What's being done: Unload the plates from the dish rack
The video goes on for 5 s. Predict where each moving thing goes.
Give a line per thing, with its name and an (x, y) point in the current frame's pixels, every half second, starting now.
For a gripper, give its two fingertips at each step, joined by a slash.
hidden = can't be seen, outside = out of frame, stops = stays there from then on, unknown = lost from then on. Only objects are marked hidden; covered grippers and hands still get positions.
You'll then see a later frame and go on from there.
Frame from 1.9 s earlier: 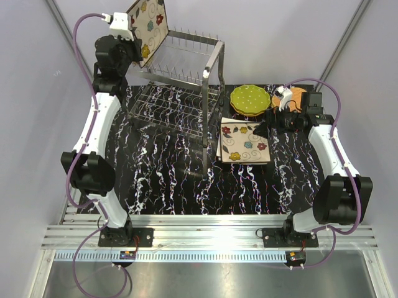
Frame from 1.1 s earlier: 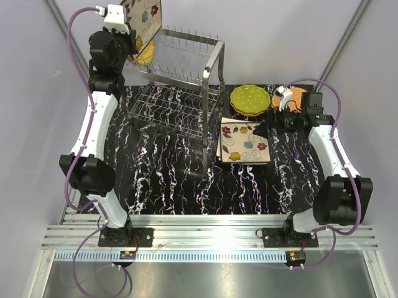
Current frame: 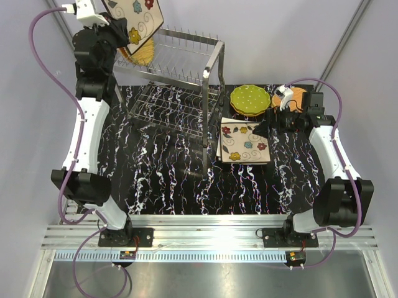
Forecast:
cream square floral plate: (131, 16) (133, 10) (150, 33) (178, 75) (195, 109) (207, 127) (213, 130) (227, 137) (239, 147) (245, 148) (246, 142)
robot's left gripper: (119, 17)/(121, 17) (118, 15)/(119, 14) (142, 49)/(143, 48) (162, 89)/(162, 88) (177, 116)/(177, 116) (188, 130)/(188, 130) (186, 129)/(188, 130) (162, 122)/(175, 128) (146, 134)/(162, 137) (140, 138)/(157, 139) (137, 140)/(154, 140)
robot's right gripper: (253, 132)/(265, 125) (253, 127)/(265, 119) (253, 109)/(262, 101) (241, 118)/(244, 106) (233, 127)/(234, 115) (225, 127)/(227, 124) (229, 130)/(229, 130) (244, 137)/(244, 137) (257, 148)/(257, 148) (261, 149)/(261, 149) (262, 139)/(262, 139)

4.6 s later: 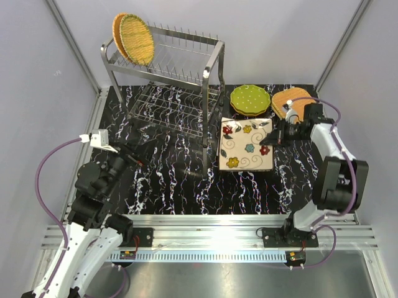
robot's left gripper: (139, 138)/(156, 139) (136, 140)/(154, 140) (136, 140)/(154, 139) (137, 139)/(155, 139) (133, 134)/(152, 133) (126, 114)/(149, 111) (117, 91)/(137, 83) (109, 60)/(123, 47) (115, 40)/(122, 30) (120, 46)/(126, 38) (125, 47)/(130, 44)
robot's right gripper: (261, 144)/(262, 144) (262, 138)/(262, 138) (259, 136)/(260, 136) (257, 132)/(264, 137) (260, 134)/(271, 138) (268, 123)/(281, 122) (268, 115)/(281, 111) (264, 116)/(275, 111) stops

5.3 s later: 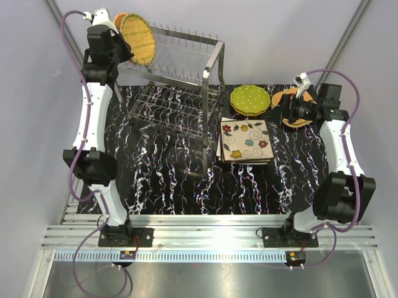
green-rimmed yellow woven plate: (138, 39) (133, 27) (127, 10) (147, 26) (179, 63) (195, 95) (209, 116) (215, 127) (224, 141) (259, 137) (288, 137)
robot's left gripper: (127, 47)/(127, 47) (122, 33)/(122, 33) (115, 17)/(116, 17) (128, 33)/(128, 33) (170, 85)/(170, 85) (179, 108)/(179, 108) (190, 122)/(190, 122) (192, 128)/(192, 128) (176, 126)/(185, 131) (151, 133)/(169, 136) (143, 137)/(163, 138)
robot's right gripper: (262, 117)/(273, 114) (262, 116)/(273, 113) (262, 117)/(273, 113) (257, 121)/(265, 111) (236, 130)/(241, 115) (227, 120)/(235, 110) (224, 118)/(232, 111) (227, 122)/(227, 122) (239, 136)/(239, 136) (274, 136)/(275, 136) (299, 140)/(300, 141)

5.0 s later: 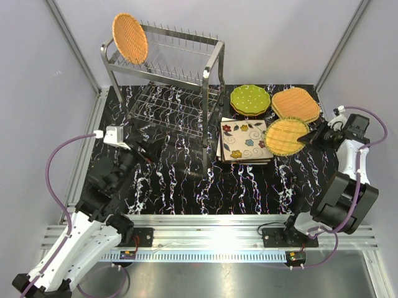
green-rimmed yellow woven plate: (287, 137) (293, 142) (295, 148) (293, 151) stops
round orange woven plate: (130, 39) (130, 39) (130, 39) (130, 39) (130, 39) (130, 38) (131, 38) (131, 38) (128, 32) (123, 22) (119, 13)
robot's left gripper: (143, 136)/(163, 138) (139, 136)/(160, 136) (136, 132)/(158, 131) (110, 99)/(130, 90) (100, 54)/(114, 41) (110, 45)/(119, 35) (113, 46)/(120, 41) (119, 44)/(122, 43) (118, 35)/(119, 35) (110, 23)/(110, 23) (103, 13)/(104, 13)
robot's right gripper: (299, 140)/(299, 140) (304, 143)/(305, 144) (306, 153)/(306, 154) (299, 155)/(307, 167) (298, 151)/(312, 163) (296, 147)/(310, 154) (294, 145)/(307, 151) (293, 143)/(305, 149) (293, 142)/(305, 148) (293, 140)/(305, 147) (296, 136)/(308, 142)

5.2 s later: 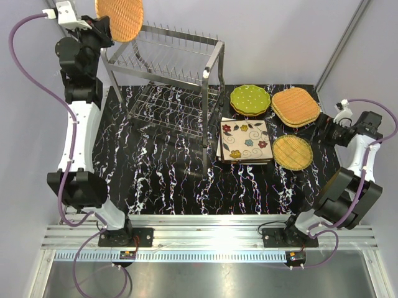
round orange woven plate: (119, 12) (148, 34) (177, 74) (204, 113) (215, 121) (225, 129) (248, 134) (278, 137) (292, 140) (296, 144) (295, 146)
robot's left gripper: (105, 16)/(106, 16) (129, 36)/(129, 36) (163, 78)/(164, 79) (188, 116)/(188, 116) (202, 127)/(202, 127) (206, 128)/(207, 128) (181, 121)/(194, 127) (156, 132)/(173, 136) (147, 137)/(166, 139) (145, 138)/(165, 140) (144, 139)/(164, 140)
robot's right gripper: (298, 135)/(311, 140) (297, 123)/(312, 124) (270, 117)/(279, 112) (243, 133)/(246, 123) (235, 131)/(241, 126) (238, 129)/(238, 129) (265, 131)/(266, 131) (290, 138)/(290, 139) (304, 143)/(305, 144) (307, 148)/(308, 148) (305, 149)/(306, 151)

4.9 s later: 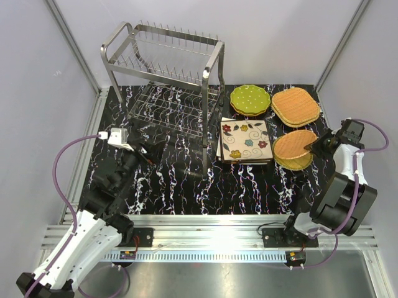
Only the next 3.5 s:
round orange woven plate: (295, 145) (294, 149) (294, 152) stops
robot's left gripper: (144, 139)/(164, 140) (143, 138)/(163, 140) (142, 140)/(162, 141) (142, 140)/(161, 141) (137, 143)/(158, 142) (128, 138)/(149, 134) (103, 130)/(124, 120) (101, 130)/(119, 117)
robot's right gripper: (306, 148)/(307, 149) (302, 146)/(310, 155) (299, 149)/(312, 163) (298, 153)/(314, 165) (301, 151)/(319, 161) (302, 129)/(321, 133) (288, 107)/(309, 102) (297, 98)/(321, 96)

